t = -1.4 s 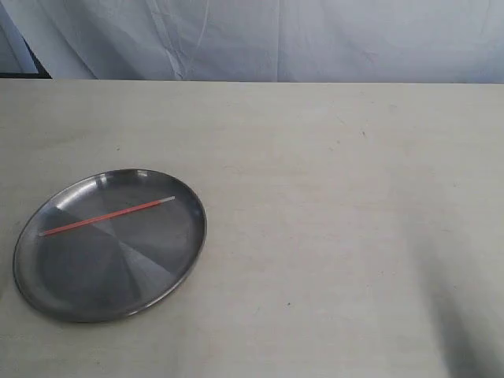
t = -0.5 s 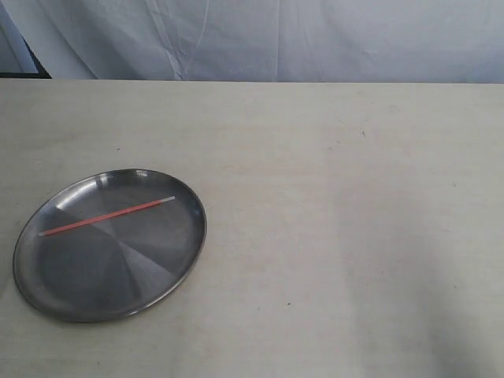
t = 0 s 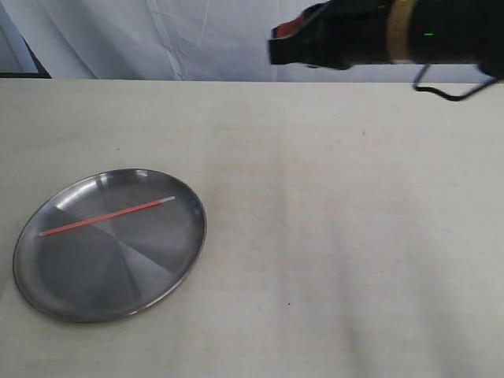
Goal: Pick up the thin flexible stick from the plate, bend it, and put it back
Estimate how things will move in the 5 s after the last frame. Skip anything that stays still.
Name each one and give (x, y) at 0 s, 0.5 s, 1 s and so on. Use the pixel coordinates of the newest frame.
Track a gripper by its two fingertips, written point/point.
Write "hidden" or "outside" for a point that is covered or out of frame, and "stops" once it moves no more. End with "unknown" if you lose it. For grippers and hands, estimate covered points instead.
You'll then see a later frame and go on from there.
thin orange flexible stick: (107, 217) (107, 217) (107, 217) (107, 217) (107, 217) (108, 217) (112, 219) (117, 221) (121, 223) (123, 225) (126, 226)
robot's right gripper: (270, 39)/(270, 39) (240, 66)/(240, 66) (178, 114)/(178, 114) (180, 150)/(180, 149) (162, 193)/(168, 174) (146, 200)/(151, 185) (154, 224)/(159, 210) (161, 248)/(163, 239) (153, 253)/(153, 253) (121, 242)/(133, 210) (132, 238)/(137, 224)

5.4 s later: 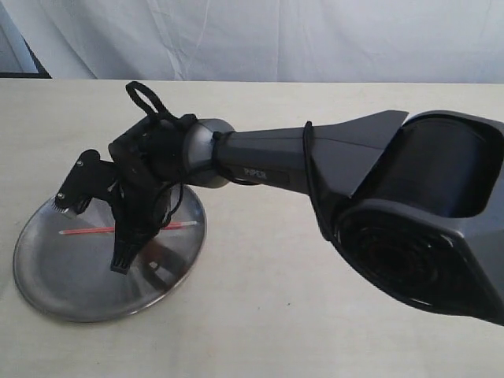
thin orange flexible stick: (128, 228) (129, 228) (130, 228) (130, 228) (130, 228) (130, 228) (128, 223) (124, 213) (116, 208) (102, 226) (90, 250)
robot's right gripper: (137, 231)/(137, 231) (143, 205)/(143, 205) (178, 203)/(201, 174) (163, 248)/(178, 221) (158, 247)/(172, 220) (150, 226)/(165, 199) (172, 227)/(173, 225) (153, 197)/(153, 195) (150, 224)/(151, 222) (155, 274)/(157, 272) (129, 260)/(130, 259)

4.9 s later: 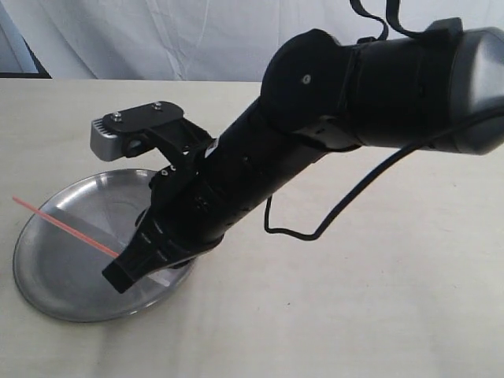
thin orange flexible stick: (91, 241) (87, 307) (132, 316) (88, 281) (35, 250) (44, 258) (62, 272) (80, 282) (91, 236) (84, 190) (54, 180)
robot's right gripper: (131, 266)/(132, 265) (112, 228)/(112, 228) (146, 249)/(146, 249) (157, 271)/(157, 271) (122, 214)/(122, 214) (118, 228)/(118, 228) (52, 282)/(96, 271) (42, 304)/(82, 296) (100, 291)/(104, 289) (103, 198)/(107, 196) (62, 204)/(67, 201)

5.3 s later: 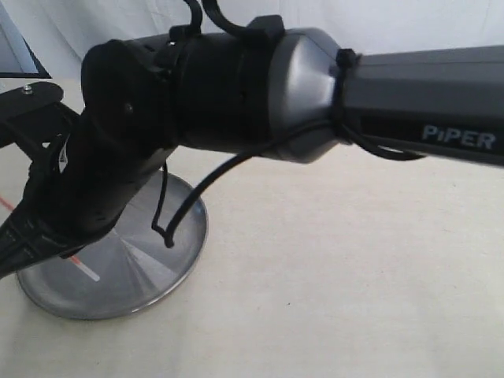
thin orange flexible stick: (36, 228) (2, 279) (0, 310) (0, 310) hidden hidden (6, 310) (6, 309) (4, 307) (3, 305) (0, 302)
robot's right gripper: (45, 246)/(49, 243) outside outside outside outside outside (22, 349)/(26, 345) outside outside outside outside

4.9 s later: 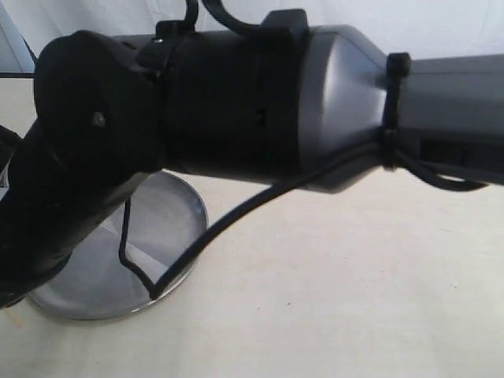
robot's right gripper: outside outside outside outside outside/(17, 269) (3, 305)/(6, 302) outside (17, 305)/(19, 302) outside/(2, 341) outside outside

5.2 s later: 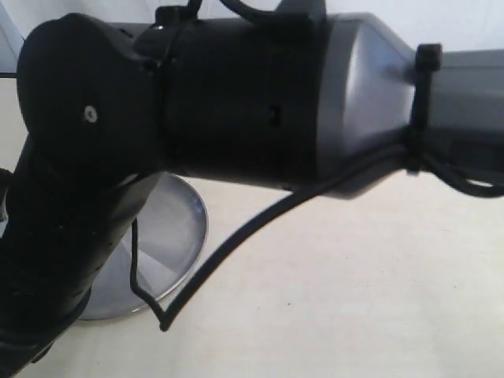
thin orange flexible stick: hidden hidden hidden hidden hidden hidden hidden hidden (83, 189) (139, 228) (126, 239)
robot's right gripper: outside outside outside outside outside outside outside outside (144, 237)/(145, 236) (162, 261)/(163, 260) (153, 277)/(179, 247)

